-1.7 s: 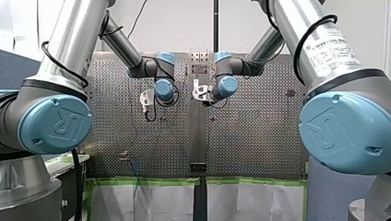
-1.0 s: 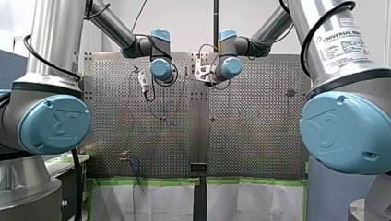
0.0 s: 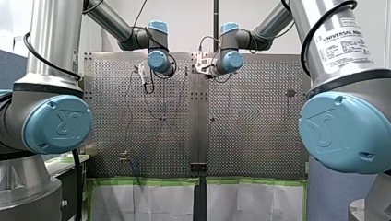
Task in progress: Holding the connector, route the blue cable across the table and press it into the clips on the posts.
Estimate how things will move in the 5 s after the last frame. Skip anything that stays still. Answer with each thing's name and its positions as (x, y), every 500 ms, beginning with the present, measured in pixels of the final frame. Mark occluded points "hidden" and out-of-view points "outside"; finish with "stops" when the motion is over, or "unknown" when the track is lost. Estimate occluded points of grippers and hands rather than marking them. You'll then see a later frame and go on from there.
thin blue cable: (133, 127) (134, 127) (135, 128) (136, 129) (138, 128) (142, 126) (147, 124) (151, 123) stops
robot's left gripper: (171, 69) (173, 72) (172, 70) (173, 74) (171, 75) (172, 71) (172, 69) (170, 70) (171, 77) stops
robot's right gripper: (207, 74) (211, 74) (214, 78) (215, 77) (214, 69) (215, 66) (216, 71) (217, 76) stops

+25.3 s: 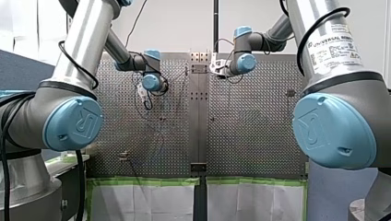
robot's right gripper: (220, 74) (220, 74) (220, 74) (220, 74) (220, 74) (220, 74) (220, 74) (220, 75) (216, 82) (212, 93) (211, 87)

